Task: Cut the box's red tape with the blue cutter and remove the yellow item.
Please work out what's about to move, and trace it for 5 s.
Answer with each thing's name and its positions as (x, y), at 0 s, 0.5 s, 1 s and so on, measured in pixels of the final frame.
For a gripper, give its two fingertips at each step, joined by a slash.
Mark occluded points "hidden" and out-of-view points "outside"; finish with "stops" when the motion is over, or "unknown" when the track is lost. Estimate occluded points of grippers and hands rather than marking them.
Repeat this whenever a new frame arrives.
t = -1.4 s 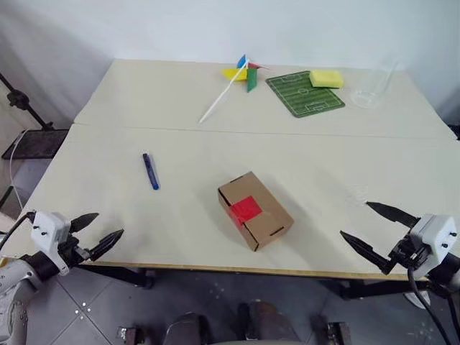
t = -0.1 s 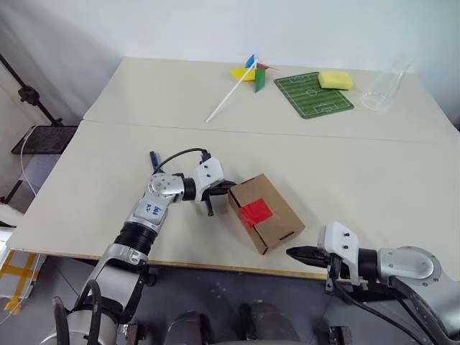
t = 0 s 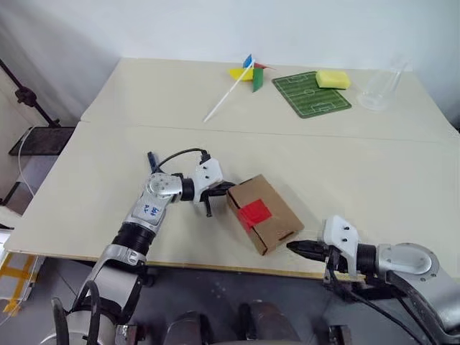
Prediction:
cardboard box with red tape: (264, 214) (265, 212) (266, 210) (260, 206) (264, 198) (266, 197) (269, 199) (279, 201) (280, 201) (277, 201) (275, 201)
blue cutter: (155, 170) (155, 169) (155, 168) (157, 167) (155, 167) (153, 168) (158, 168) (169, 166) hidden hidden hidden
left gripper: (235, 184)/(235, 187) (239, 178)/(239, 181) (242, 173)/(243, 176) (238, 201)/(238, 204) (249, 221)/(249, 224) (208, 205)/(211, 215) (66, 240)/(93, 242) (107, 187)/(139, 184) (145, 174)/(175, 172) (159, 176)/(185, 175) (166, 176)/(181, 177)
right gripper: (286, 246)/(287, 244) (289, 248)/(290, 246) (293, 251)/(293, 248) (286, 225)/(286, 222) (287, 194)/(287, 191) (309, 186)/(314, 172) (305, 214)/(321, 183) (309, 222)/(327, 182) (312, 213)/(335, 176) (314, 202)/(341, 168) (313, 204)/(340, 169)

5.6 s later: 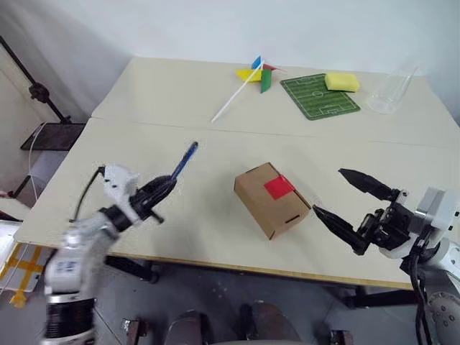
blue cutter: (180, 165) (236, 251) (277, 262) (275, 259) (272, 262) (272, 263) (280, 259) (280, 256) (281, 246) (281, 248) (282, 251)
left gripper: (174, 177)/(177, 180) (225, 243)/(223, 249) (262, 254)/(260, 259) (260, 252)/(259, 257) (259, 244)/(257, 264) (262, 239)/(257, 272) (267, 252)/(264, 259) (268, 249)/(266, 255) (268, 242)/(266, 247) (268, 238)/(267, 253) (271, 246)/(270, 253)
right gripper: (313, 206)/(339, 170) (295, 267)/(300, 230) (295, 264)/(296, 260) (295, 265)/(296, 261) (298, 259)/(298, 256) (307, 256)/(308, 253) (308, 254)/(310, 252) (305, 252)/(307, 249) (300, 249)/(301, 246) (306, 252)/(307, 249) (311, 252)/(312, 249)

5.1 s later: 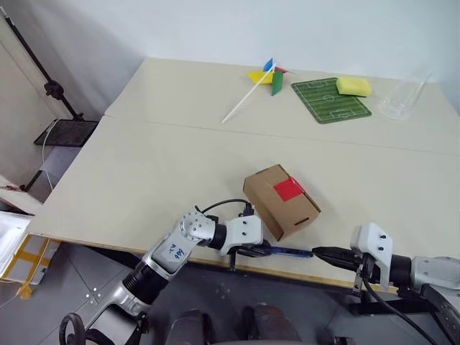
blue cutter: (282, 251) (285, 252) (287, 252) (286, 249) (284, 240) (282, 231) (287, 225) (289, 224) (300, 217) (320, 198) (331, 162)
left gripper: (272, 248)/(271, 253) (273, 248)/(271, 253) (273, 247)/(272, 252) (272, 243)/(271, 248) (269, 233)/(267, 239) (265, 224)/(264, 229) (271, 219)/(270, 224) (273, 217)/(271, 222) (239, 200)/(240, 206) (210, 174)/(213, 181) (274, 162)/(274, 165)
right gripper: (312, 252)/(313, 249) (309, 252)/(310, 249) (305, 254)/(305, 250) (303, 251)/(305, 247) (308, 244)/(314, 239) (313, 236)/(322, 230) (292, 232)/(298, 226) (288, 228)/(293, 223) (309, 223)/(313, 218) (339, 207)/(343, 203) (345, 167)/(348, 162)

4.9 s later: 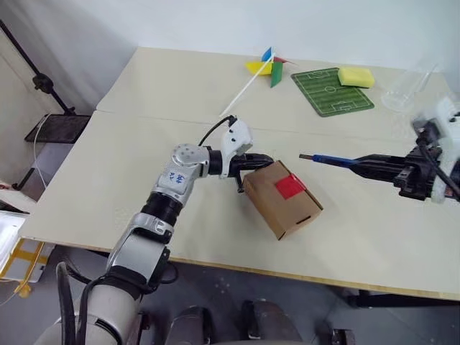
cardboard box with red tape: (282, 199) (284, 199) (284, 199) (285, 200) (288, 201) (290, 202) (290, 202) (289, 203) (287, 203) (287, 206) (286, 209)
blue cutter: (333, 161) (319, 168) (319, 173) (320, 177) (321, 175) (322, 172) (324, 178) (326, 184) (327, 188) (348, 185) (368, 182)
left gripper: (273, 159)/(273, 162) (280, 173)/(280, 177) (280, 176)/(280, 179) (282, 178)/(282, 182) (286, 181)/(286, 185) (291, 185)/(291, 188) (291, 185)/(291, 188) (290, 186)/(290, 189) (289, 186)/(289, 189) (288, 190)/(288, 193) (287, 193)/(287, 197)
right gripper: (349, 166)/(352, 161) (328, 173)/(332, 168) (327, 178)/(331, 173) (327, 181)/(331, 176) (328, 177)/(331, 173) (329, 173)/(331, 169) (334, 185)/(336, 181) (339, 197)/(342, 193) (342, 206)/(344, 201) (362, 204)/(364, 200) (381, 202)/(384, 198)

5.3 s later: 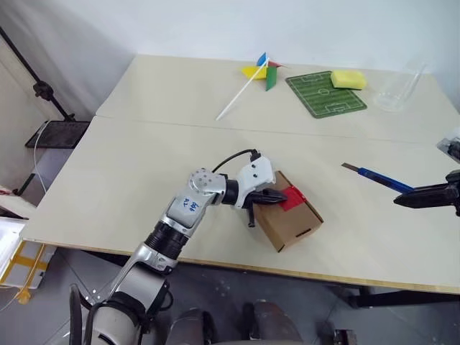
cardboard box with red tape: (285, 211) (283, 209) (282, 206) (276, 205) (264, 207) (262, 207) (267, 208) (266, 208) (271, 210) stops
blue cutter: (381, 180) (391, 182) (400, 194) (405, 200) (405, 201) (403, 200) (409, 202) (404, 201) stops
left gripper: (287, 196)/(287, 199) (274, 199)/(274, 202) (261, 204)/(261, 207) (249, 209)/(249, 212) (240, 211)/(240, 214) (229, 198)/(229, 201) (267, 186)/(267, 189) (267, 187)/(267, 190) (267, 188)/(267, 190) (265, 188)/(265, 191) (261, 190)/(261, 193)
right gripper: (393, 201)/(396, 198) (362, 198)/(364, 194) (326, 200)/(327, 194) (299, 202)/(300, 196) (289, 204)/(290, 199) (305, 199)/(318, 191) (287, 199)/(308, 190) (288, 200)/(311, 192) (296, 216)/(313, 202) (299, 209)/(322, 200) (291, 208)/(304, 203)

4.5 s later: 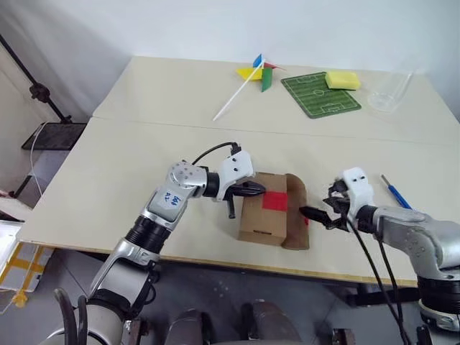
cardboard box with red tape: (272, 210) (271, 210) (270, 210) (268, 209) (289, 204) (304, 195) (316, 185) (314, 186) (316, 187) (315, 189) (313, 192)
left gripper: (265, 188)/(265, 191) (261, 190)/(261, 193) (257, 191)/(257, 194) (257, 191)/(257, 194) (272, 191)/(272, 193) (278, 189)/(278, 192) (282, 188)/(282, 190) (293, 183)/(293, 187) (311, 183)/(311, 186) (291, 179)/(293, 186) (264, 174)/(269, 187)
right gripper: (299, 209)/(322, 200) (291, 208)/(304, 203) (282, 208)/(287, 206) (280, 213)/(283, 210) (298, 204)/(302, 202) (310, 191)/(314, 189) (318, 177)/(323, 175) (315, 178)/(320, 176) (316, 180)/(321, 178) (324, 181)/(332, 176) (333, 182)/(345, 173)

